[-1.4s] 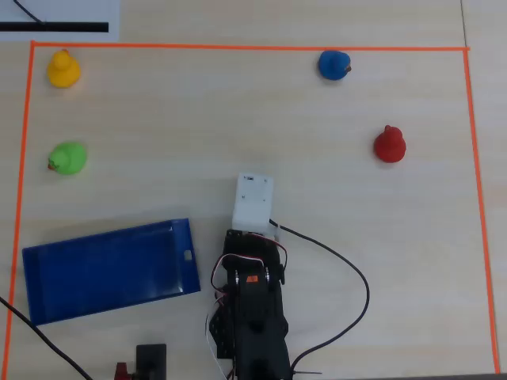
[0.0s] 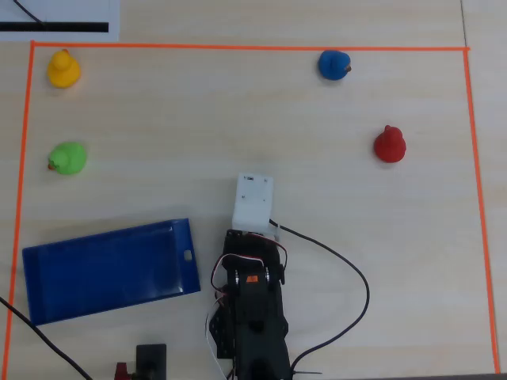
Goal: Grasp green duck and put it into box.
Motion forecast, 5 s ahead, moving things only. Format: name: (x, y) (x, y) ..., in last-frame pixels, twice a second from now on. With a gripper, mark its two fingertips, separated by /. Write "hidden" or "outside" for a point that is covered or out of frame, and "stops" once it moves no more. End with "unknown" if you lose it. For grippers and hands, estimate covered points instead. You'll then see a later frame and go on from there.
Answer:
gripper: (247, 235)/(245, 235) (247, 235)/(245, 235) (252, 235)/(252, 235) (244, 181)/(231, 176) (117, 167)/(83, 164) (96, 140)/(64, 133) (73, 166)/(40, 161) (73, 164)/(40, 160) (74, 160)/(42, 155) (76, 158)/(69, 157) (74, 160)/(66, 159)

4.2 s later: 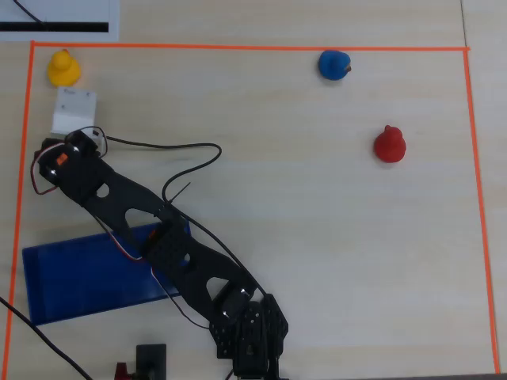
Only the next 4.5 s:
green duck: hidden hidden hidden hidden hidden hidden (154, 275) (155, 267) (155, 265) (156, 261)
gripper: (77, 161)/(46, 156) (83, 150)/(76, 148) (75, 216)/(67, 216) (113, 235)/(106, 236) (121, 262)/(114, 264) (119, 264)/(85, 278) (135, 145)/(135, 145) (238, 129)/(238, 129) (243, 203)/(243, 203) (246, 235)/(246, 235)

